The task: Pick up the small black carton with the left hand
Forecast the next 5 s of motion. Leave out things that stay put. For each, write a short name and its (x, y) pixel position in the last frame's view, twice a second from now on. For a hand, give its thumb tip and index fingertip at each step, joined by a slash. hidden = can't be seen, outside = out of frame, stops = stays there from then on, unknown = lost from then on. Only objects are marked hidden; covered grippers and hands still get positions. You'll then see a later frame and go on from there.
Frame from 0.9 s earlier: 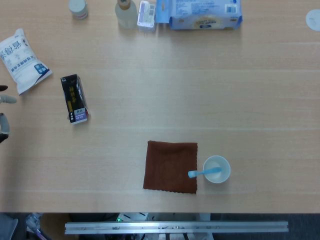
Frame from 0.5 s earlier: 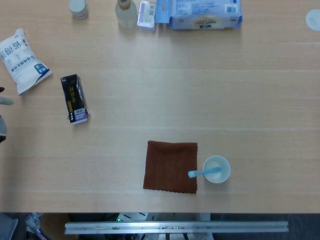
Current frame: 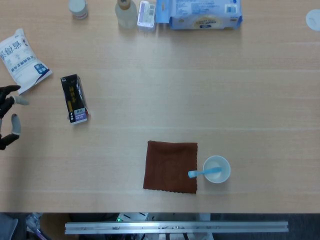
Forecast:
small black carton: (74, 99) (74, 99) (74, 99) (74, 99) (74, 99) (74, 99) (74, 99) (76, 99) (81, 96) (86, 94) (86, 94)
five-fingered robot hand: (14, 115)/(29, 103) (34, 118)/(38, 90) (54, 119)/(52, 76) (62, 116)/(65, 73) (61, 112)/(67, 71) (60, 112)/(68, 71) (61, 113)/(70, 72) (69, 113)/(80, 73) (83, 111)/(95, 71) (97, 109)/(111, 70) (98, 104)/(109, 65)

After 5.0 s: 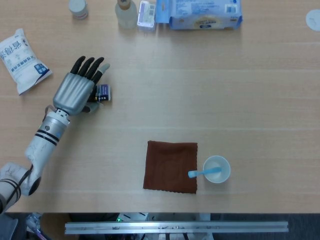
small black carton: (86, 94) (86, 94) (86, 94) (86, 94) (86, 94) (86, 94) (85, 94) (82, 92) (76, 89) (72, 90) (85, 113)
black bottle with red cap: hidden hidden hidden hidden hidden hidden hidden hidden (91, 90) (100, 88) (102, 88)
five-fingered robot hand: (98, 104)/(109, 65) (78, 111)/(86, 73) (70, 110)/(74, 79) (67, 108)/(71, 82) (67, 106)/(71, 83) (66, 104)/(71, 84) (65, 103)/(70, 84) (60, 98)/(69, 79) (54, 95)/(64, 77) (50, 96)/(60, 78) (59, 120)/(69, 98)

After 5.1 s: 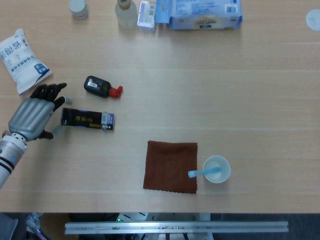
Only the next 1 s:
five-fingered robot hand: (62, 127)/(71, 103) (55, 109)/(62, 85) (17, 116)/(21, 90)

